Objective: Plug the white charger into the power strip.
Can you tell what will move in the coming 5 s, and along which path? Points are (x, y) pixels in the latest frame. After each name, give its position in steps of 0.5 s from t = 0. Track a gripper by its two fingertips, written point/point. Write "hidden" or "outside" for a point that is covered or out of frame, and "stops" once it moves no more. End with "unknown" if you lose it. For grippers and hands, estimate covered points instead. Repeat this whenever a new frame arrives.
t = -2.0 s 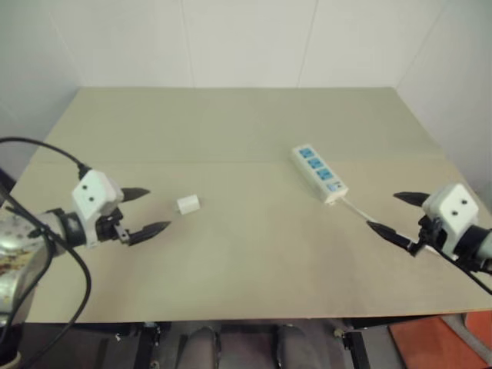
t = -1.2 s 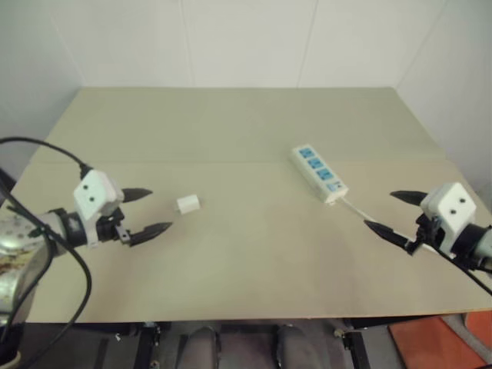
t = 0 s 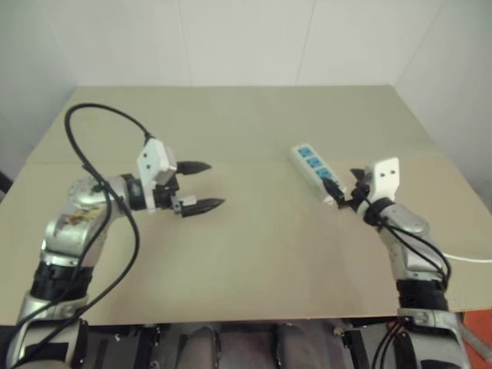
white power strip with blue sockets: (319, 174) (314, 173) (310, 172) (304, 175) (256, 226) (245, 244) (239, 244) stops
left gripper: (212, 167)/(225, 200) (211, 174)/(224, 206) (208, 174)/(220, 207) (203, 175)/(216, 208) (175, 171)/(188, 205) (149, 176)/(160, 208) (157, 175)/(162, 203) (167, 183)/(171, 210) (177, 197)/(181, 222) (187, 194)/(196, 218) (187, 198)/(192, 213)
right gripper: (350, 170)/(322, 178) (335, 179)/(311, 185) (329, 178)/(305, 182) (324, 181)/(301, 188) (282, 214)/(272, 240) (269, 227)/(265, 259) (263, 228)/(259, 260) stops

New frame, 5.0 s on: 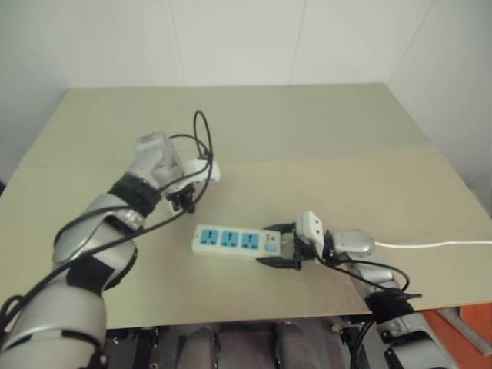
white charger: (180, 204) (213, 212) (255, 221) (253, 229) (242, 235) (247, 238) (251, 242) (251, 243) (250, 245) (244, 246) (242, 248)
white power strip with blue sockets: (237, 242) (235, 241) (234, 240) (233, 244) (234, 251) stops
left gripper: (187, 198)/(192, 213) (223, 203)/(226, 217) (269, 209)/(270, 221) (266, 218)/(265, 230) (254, 224)/(254, 237) (259, 227)/(259, 240) (263, 231)/(264, 244) (264, 232)/(264, 245) (262, 234)/(262, 248) (256, 238)/(256, 252) (253, 239)/(253, 254)

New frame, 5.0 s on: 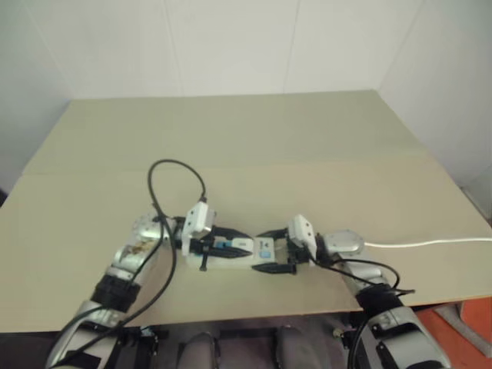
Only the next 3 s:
white charger: (242, 248) (241, 248) (241, 248) (246, 244) (251, 239) (254, 237) (256, 237)
white power strip with blue sockets: (231, 253) (229, 253) (229, 253) (233, 248) (237, 244) (240, 242) (241, 242)
left gripper: (253, 239)/(253, 254) (252, 240)/(252, 254) (242, 240)/(247, 261) (226, 230)/(228, 258) (210, 221)/(210, 254) (182, 220)/(182, 255) (147, 221)/(149, 257)
right gripper: (255, 236)/(251, 267) (254, 236)/(250, 268) (254, 236)/(249, 268) (268, 229)/(264, 260) (282, 221)/(280, 252) (320, 212)/(316, 244) (370, 204)/(362, 237)

